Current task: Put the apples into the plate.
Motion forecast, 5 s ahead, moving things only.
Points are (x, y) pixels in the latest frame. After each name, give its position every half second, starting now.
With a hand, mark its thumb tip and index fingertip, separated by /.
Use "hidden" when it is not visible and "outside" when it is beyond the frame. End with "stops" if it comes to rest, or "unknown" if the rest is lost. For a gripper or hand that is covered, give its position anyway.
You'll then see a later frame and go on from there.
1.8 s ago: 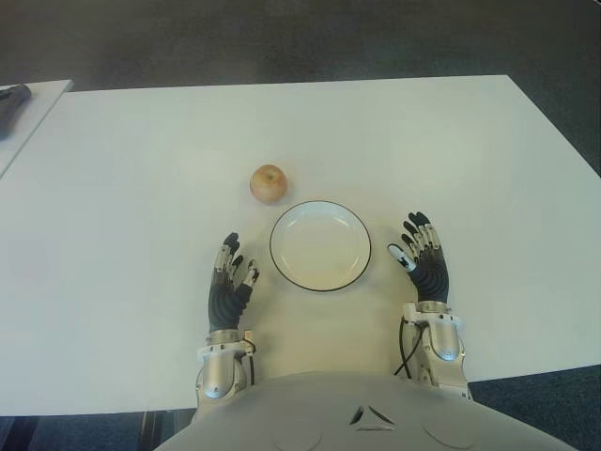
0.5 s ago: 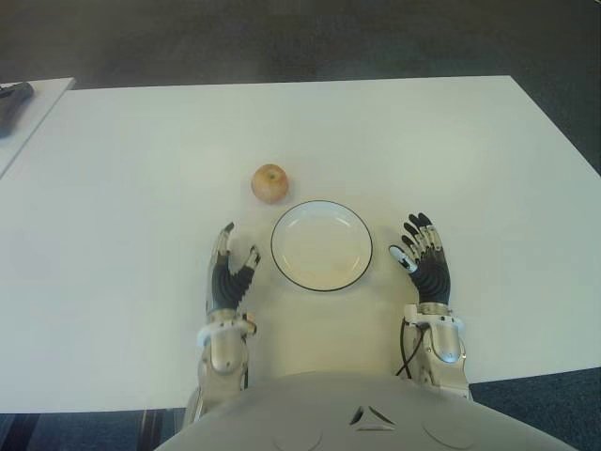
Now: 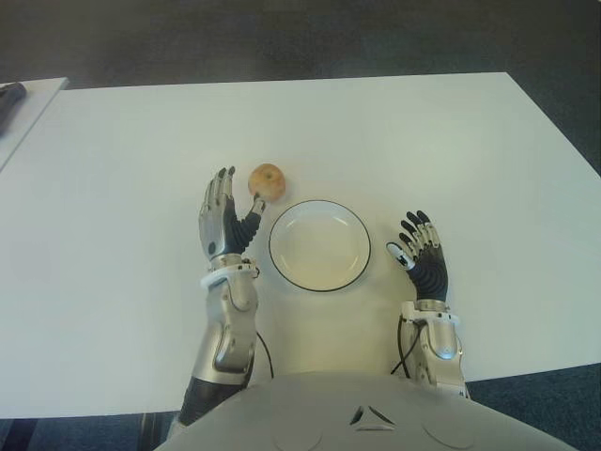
left robot hand: (258, 195)/(233, 167) (266, 179)/(241, 151) (275, 168)/(254, 140) (287, 172)/(271, 144) (298, 177)/(286, 148) (300, 182)/(290, 155) (299, 184)/(288, 157) (294, 186)/(284, 158) (290, 187)/(280, 159) (291, 186)/(279, 156) (293, 189)/(278, 154)

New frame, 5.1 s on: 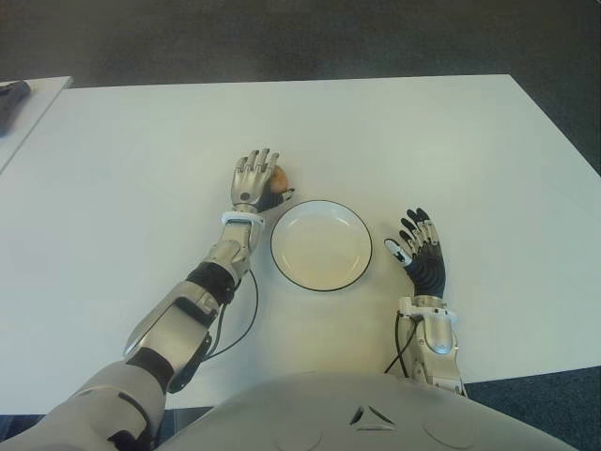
yellow-red apple: (269, 183) (269, 183) (269, 183) (270, 184) (270, 182) (270, 181) (271, 180) (283, 176) (301, 167) (306, 201) (317, 245)
left robot hand: (293, 190)/(278, 154) (296, 192)/(278, 153) (297, 195)/(278, 152) (298, 195)/(278, 161) (299, 194)/(277, 160) (298, 191)/(275, 159) (300, 190)/(276, 159) (314, 188)/(288, 154) (334, 186)/(309, 144) (339, 222)/(314, 178) (350, 268)/(326, 221)

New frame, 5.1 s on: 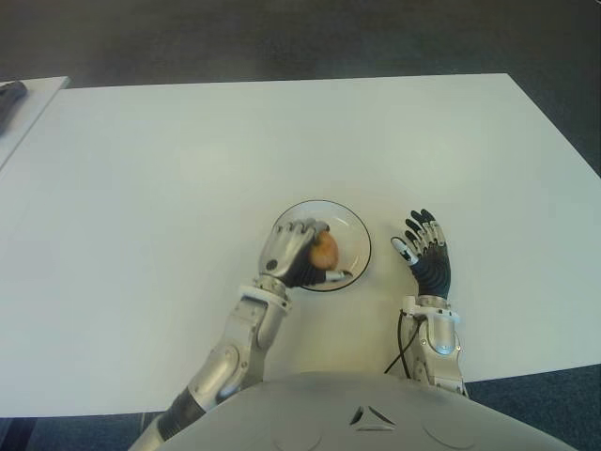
white plate with dark rim: (320, 245) (320, 245) (321, 244) (322, 241) (324, 238) (325, 232) stops
left robot hand: (351, 274)/(328, 226) (349, 279)/(325, 233) (349, 280)/(325, 234) (350, 276)/(326, 230) (352, 273)/(326, 226) (345, 266)/(322, 213) (343, 262)/(320, 207) (345, 259)/(319, 204) (341, 247)/(310, 192) (332, 228)/(293, 173) (321, 213)/(277, 159)

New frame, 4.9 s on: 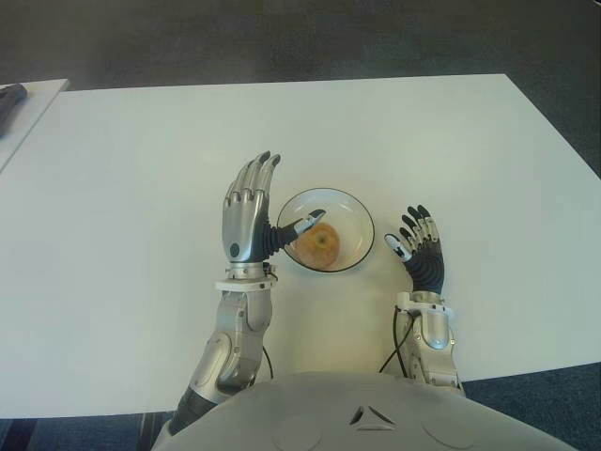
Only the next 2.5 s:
left robot hand: (324, 211)/(279, 156) (301, 222)/(267, 179) (278, 232)/(255, 203) (269, 241)/(254, 217) stops

